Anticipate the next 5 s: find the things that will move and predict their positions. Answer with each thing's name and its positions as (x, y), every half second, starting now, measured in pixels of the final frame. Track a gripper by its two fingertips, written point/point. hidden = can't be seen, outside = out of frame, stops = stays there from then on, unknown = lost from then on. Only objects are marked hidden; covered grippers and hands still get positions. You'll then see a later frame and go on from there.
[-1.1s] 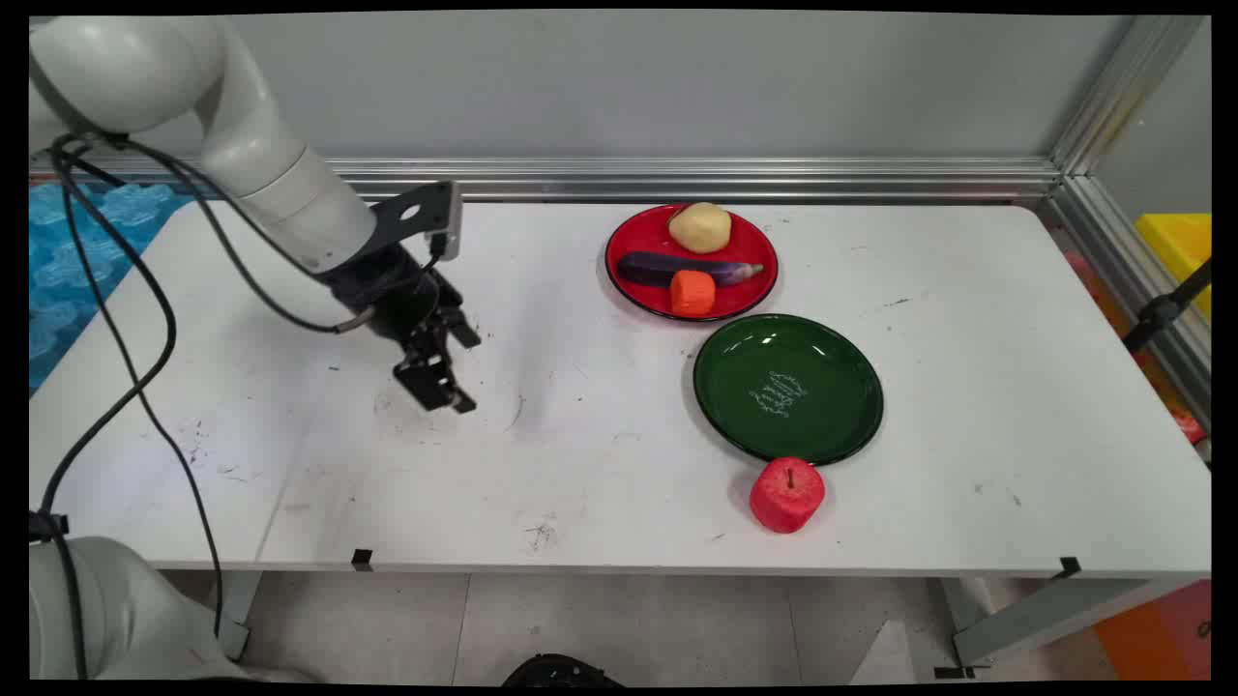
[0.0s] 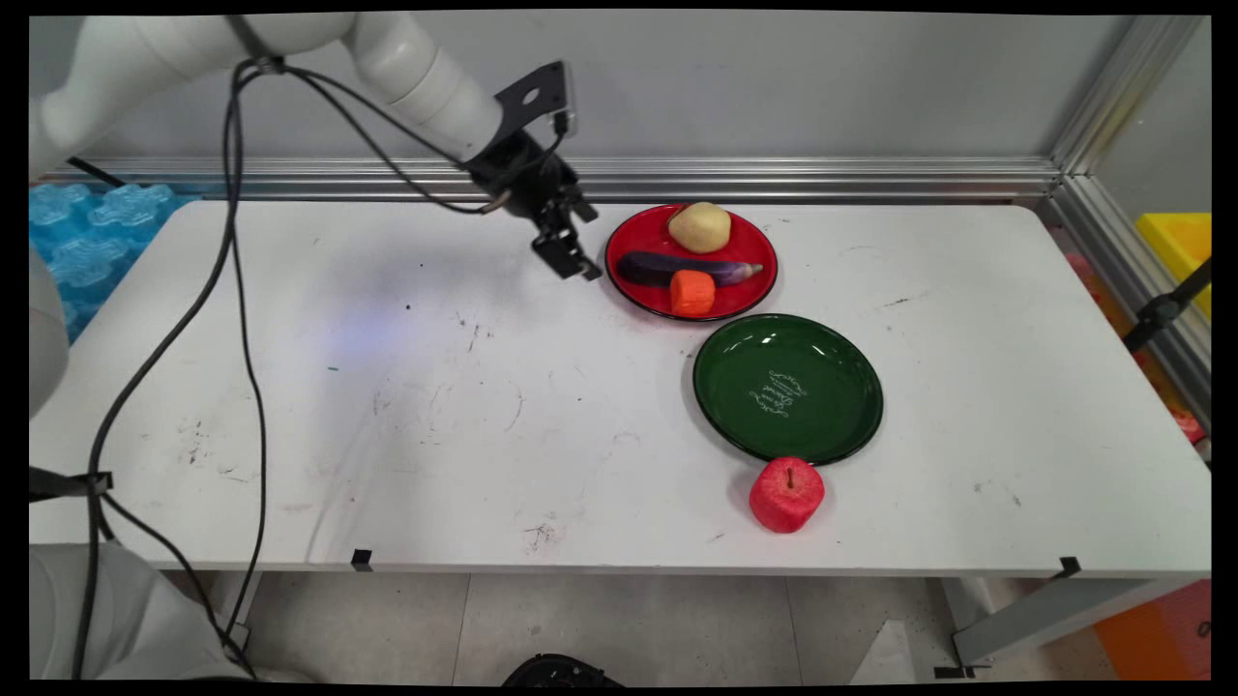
purple eggplant: (685, 271) (685, 271) (685, 271) (685, 271) (686, 271) (687, 266) (689, 257) (691, 231) (670, 239) (626, 270) (588, 309)
black gripper: (592, 275)/(592, 217) (617, 257)/(625, 205) (627, 266)/(639, 213) (636, 272)/(647, 227) (644, 277)/(654, 242) (650, 278)/(658, 253) (652, 269)/(659, 244) (650, 242)/(656, 217) (628, 252)/(632, 227) (584, 280)/(587, 257) (541, 314)/(548, 289)

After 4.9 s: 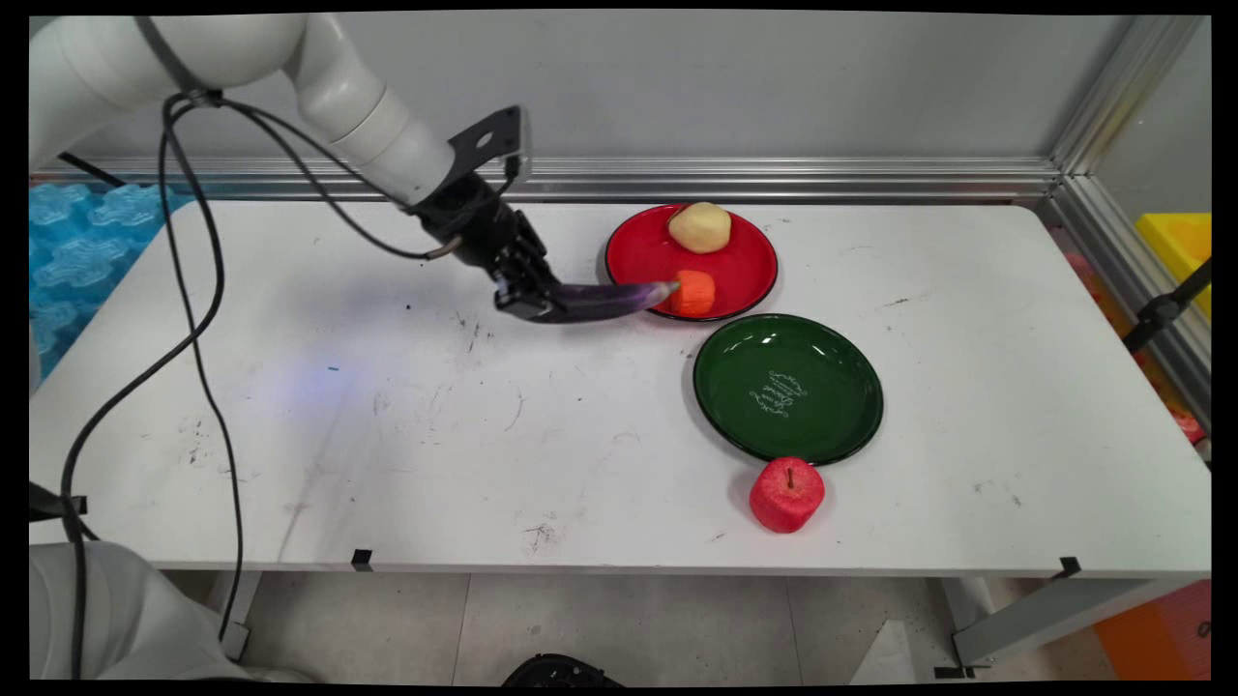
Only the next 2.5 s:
purple eggplant: (590, 304) (581, 322) (583, 329) (591, 329) (598, 334) (604, 338)
black gripper: (544, 309)/(549, 284) (535, 328)/(544, 303) (538, 334)/(547, 309) (546, 333)/(556, 310) (554, 339)/(565, 314) (561, 344)/(573, 317)

